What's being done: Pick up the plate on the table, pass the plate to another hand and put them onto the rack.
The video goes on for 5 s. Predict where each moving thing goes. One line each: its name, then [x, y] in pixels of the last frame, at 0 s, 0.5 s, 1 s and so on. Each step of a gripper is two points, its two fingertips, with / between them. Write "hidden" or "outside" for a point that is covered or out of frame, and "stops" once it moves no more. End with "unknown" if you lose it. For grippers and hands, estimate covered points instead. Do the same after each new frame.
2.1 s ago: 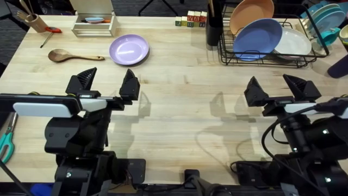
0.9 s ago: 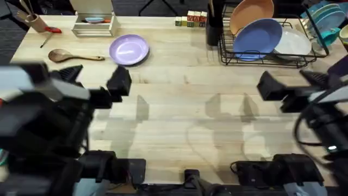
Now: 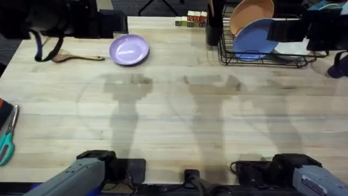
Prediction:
purple plate: [129, 50] [129, 50] [129, 50] [129, 50] [129, 50] [129, 50] [129, 50] [129, 49] [129, 49] [129, 49] [124, 44]
robot's left gripper: [80, 27]/[116, 28] [75, 32]/[107, 28] [89, 36]/[115, 31] [94, 46]/[117, 41] [95, 43]/[116, 39] [97, 44]/[117, 39] [101, 51]/[120, 46] [101, 51]/[119, 46] [108, 50]/[115, 48] [112, 48]/[112, 48] [102, 32]/[102, 32]
robot's right gripper: [273, 28]/[308, 27] [273, 26]/[308, 26] [273, 26]/[308, 26] [273, 26]/[308, 26] [267, 30]/[301, 30] stops

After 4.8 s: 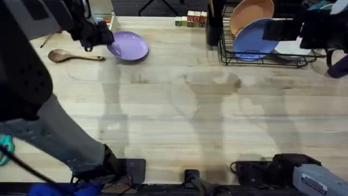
purple plate: [128, 46] [118, 40] [121, 33] [140, 32] [159, 36] [167, 37] [171, 36] stops
robot's left gripper: [108, 42]/[108, 42] [96, 28]/[96, 28] [95, 12]/[95, 12] [121, 10]/[121, 10] [144, 13]/[144, 13] [153, 14]/[153, 14] stops
robot's right gripper: [268, 29]/[301, 29] [269, 27]/[303, 28] [262, 23]/[288, 31] [248, 20]/[268, 32] [227, 23]/[245, 38] [213, 36]/[231, 52] [194, 49]/[213, 61] [182, 49]/[199, 58] [185, 45]/[197, 52] [187, 50]/[193, 53] [190, 51]/[190, 51]

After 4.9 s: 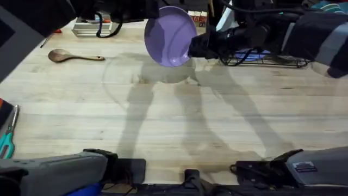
purple plate: [171, 36] [176, 43] [181, 49] [215, 31] [254, 10] [281, 1] hidden hidden hidden [261, 3] [254, 16]
robot's left gripper: [154, 14]/[154, 14] [151, 14]/[158, 13] [148, 15]/[161, 13] [142, 14]/[158, 11] [137, 16]/[160, 11] [135, 18]/[162, 13] stops
robot's right gripper: [190, 51]/[190, 51] [196, 51]/[196, 51] [203, 54]/[203, 54] [234, 24]/[234, 24] outside outside outside outside outside outside outside

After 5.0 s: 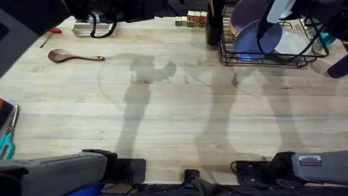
purple plate: [254, 16] [252, 22] [253, 26] [257, 27] [255, 26] [254, 26] [254, 26] [254, 27] [253, 28] [254, 29] [255, 31]
robot's right gripper: outside [260, 1]/[260, 1] [264, 1]/[264, 1] [267, 4]/[267, 4] [262, 4]/[262, 4] [261, 4]/outside [261, 5]/outside [262, 6]/outside [261, 6]/outside [261, 8]/outside [264, 9]/outside

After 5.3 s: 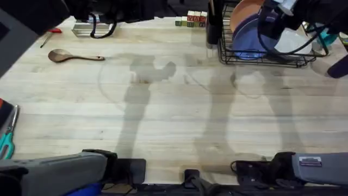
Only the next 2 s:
robot's left gripper: [134, 19]/[160, 13] [133, 21]/[160, 16] [133, 20]/[160, 14] [114, 4]/outside [100, 5]/[137, 1]
robot's right gripper: [261, 18]/outside [260, 22]/outside [265, 23]/outside [275, 28]/[310, 16] [281, 39]/[316, 35]

